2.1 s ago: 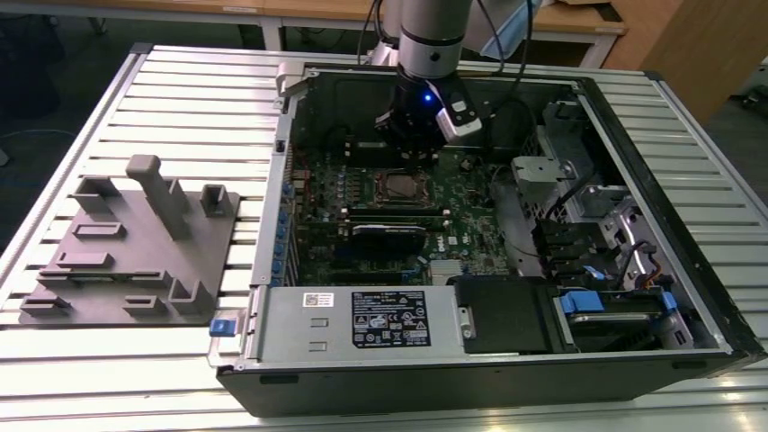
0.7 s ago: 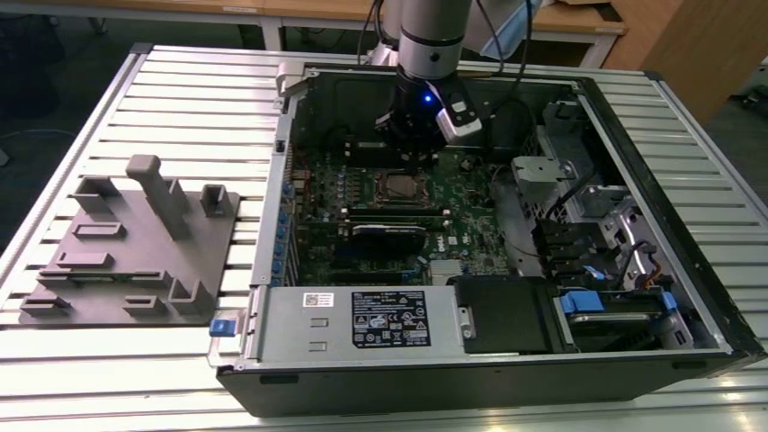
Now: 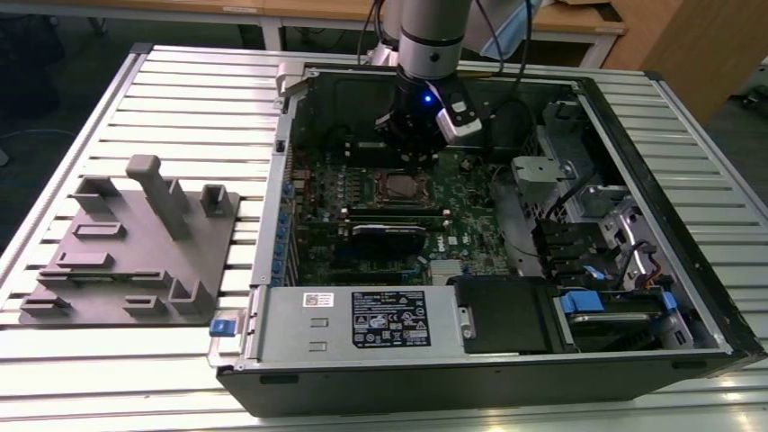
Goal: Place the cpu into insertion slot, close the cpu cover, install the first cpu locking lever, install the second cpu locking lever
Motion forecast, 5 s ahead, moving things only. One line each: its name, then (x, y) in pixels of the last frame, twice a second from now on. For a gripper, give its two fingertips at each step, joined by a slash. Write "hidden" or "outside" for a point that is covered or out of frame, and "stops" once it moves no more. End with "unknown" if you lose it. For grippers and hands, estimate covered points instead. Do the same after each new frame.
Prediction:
gripper: (410, 178)/(409, 178) (409, 178)/(409, 178) (406, 178)/(406, 178) (402, 177)/(401, 177) (398, 177)/(398, 177) (393, 177)/(393, 177) (391, 175)/(391, 175) stops

